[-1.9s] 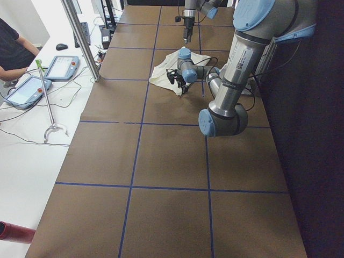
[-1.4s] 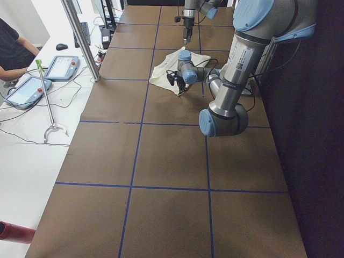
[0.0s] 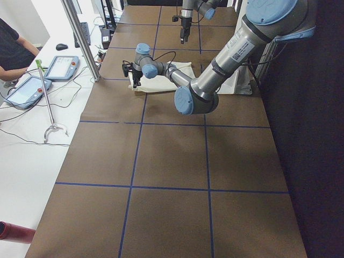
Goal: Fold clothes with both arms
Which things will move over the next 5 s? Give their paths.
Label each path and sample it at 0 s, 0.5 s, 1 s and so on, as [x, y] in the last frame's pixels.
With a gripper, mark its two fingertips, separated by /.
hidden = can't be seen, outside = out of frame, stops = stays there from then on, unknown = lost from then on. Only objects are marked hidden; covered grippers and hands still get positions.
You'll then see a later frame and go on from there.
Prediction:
robot's left gripper: [135, 88]/[135, 87] [127, 86]/[127, 85] [126, 90]/[125, 83] [138, 91]/[138, 81] [152, 86]/[152, 75] [154, 87]/[154, 76] [155, 87]/[155, 76] [155, 87]/[155, 76] [156, 87]/[156, 76] stops
robot's right gripper: [182, 44]/[186, 42] [182, 45]/[185, 43] [179, 47]/[183, 44] [177, 54]/[179, 49] [182, 64]/[181, 57] [184, 69]/[183, 61] [185, 70]/[183, 62] [185, 70]/[184, 61] [183, 67]/[182, 58] [180, 63]/[180, 54] [177, 59]/[176, 51]

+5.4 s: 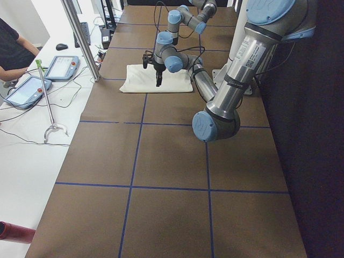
robot's left gripper: [158, 86]/[158, 76] [166, 88]/[165, 77] [187, 91]/[182, 82] [189, 95]/[184, 87] [191, 94]/[186, 86] [195, 92]/[190, 85] [194, 92]/[189, 86] [193, 91]/[190, 87] [192, 88]/[191, 88] [193, 84]/[193, 84] [193, 83]/[193, 83]
robot's right gripper: [172, 60]/[171, 52] [171, 60]/[170, 53] [173, 58]/[172, 53] [175, 56]/[175, 51] [175, 55]/[175, 50] [175, 55]/[175, 50] [175, 55]/[175, 50] [175, 55]/[175, 50] [176, 55]/[175, 50] [179, 58]/[183, 53] [186, 64]/[191, 60]

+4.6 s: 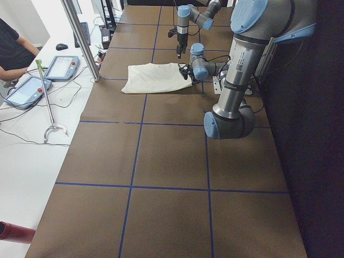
cream cloth garment: [158, 78] [158, 78] [158, 78] [158, 78] [158, 78] [158, 78] [158, 78] [160, 78] [164, 78] [169, 78] [171, 79]
robot's left gripper: [193, 84]/[193, 83] [193, 83]/[193, 83] [193, 83]/[193, 83] [194, 83]/[193, 82] [194, 83]/[193, 82] [194, 83]/[193, 83] [194, 83]/[193, 83] [193, 83]/[193, 83] [194, 83]/[193, 82] [203, 77]/[203, 77] [208, 71]/[208, 71]
robot's right gripper: [180, 59]/[184, 54] [186, 65]/[191, 61] [186, 68]/[191, 63] [185, 69]/[190, 64] [185, 69]/[190, 64] [184, 69]/[189, 64] [184, 69]/[188, 65] [185, 68]/[186, 67] [185, 67]/[185, 67] [191, 63]/[191, 63] [197, 60]/[197, 60]

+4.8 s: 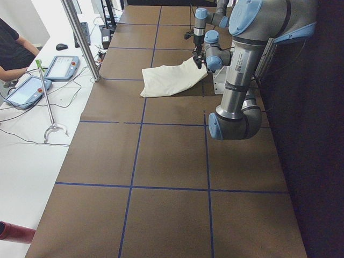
cream cloth garment: [172, 78] [168, 79] [163, 80] [160, 81] [159, 81] stops
robot's left gripper: [208, 73]/[208, 72] [199, 69]/[199, 69] [175, 68]/[175, 68] [158, 73]/[158, 72] [150, 78]/[150, 78] [148, 79]/[148, 78] [142, 88]/[140, 80] [146, 88]/[144, 77] [155, 88]/[154, 76] [159, 89]/[159, 77] [161, 88]/[160, 76]
robot's right gripper: [197, 60]/[197, 60] [189, 58]/[189, 58] [171, 56]/[171, 56] [158, 62]/[158, 62] [153, 65]/[153, 65] [150, 65]/[153, 64] [145, 59]/[153, 56] [143, 53]/[151, 51] [142, 45]/[149, 43] [141, 42]/[149, 41] [141, 41]/[149, 40]

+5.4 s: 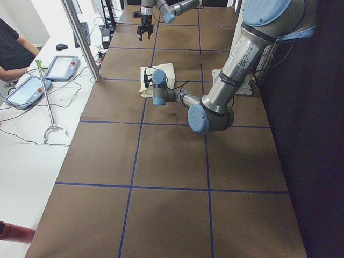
robot's left gripper: [162, 88]/[160, 76] [168, 86]/[166, 74] [178, 81]/[175, 69] [185, 82]/[182, 70] [178, 86]/[175, 73] [152, 99]/[152, 85] [150, 94]/[148, 79] [162, 78]/[157, 65] [169, 72]/[166, 68] [174, 76]/[174, 76] [180, 81]/[179, 81]
robot's right gripper: [141, 41]/[149, 40] [141, 41]/[149, 39] [141, 41]/[149, 39] [141, 41]/[149, 39] [140, 36]/[147, 35] [143, 31]/[147, 28] [147, 27]/[150, 24] [153, 20]/[154, 16] [157, 14]/[157, 10] stops

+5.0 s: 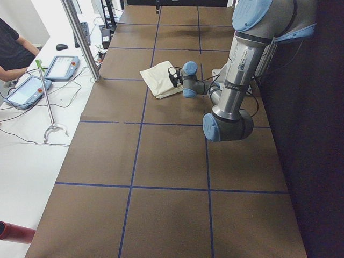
robot's left gripper: [179, 80]/[179, 80] [182, 83]/[181, 83] [182, 83]/[182, 83] [177, 77]/[177, 76] [157, 85]/[156, 74] [126, 106]/[131, 94] [118, 140]/[128, 128] [127, 169]/[138, 154] [125, 176]/[136, 160] [128, 182]/[137, 165] [131, 185]/[140, 168]
robot's right gripper: [158, 14]/[158, 10] [158, 14]/[158, 10] [158, 14]/[158, 10] [158, 13]/[158, 9] [159, 12]/[159, 8] [159, 11]/[160, 7] [160, 9]/[161, 5] [160, 8]/[161, 3] [162, 6]/[163, 2] [169, 3]/outside [171, 2]/outside

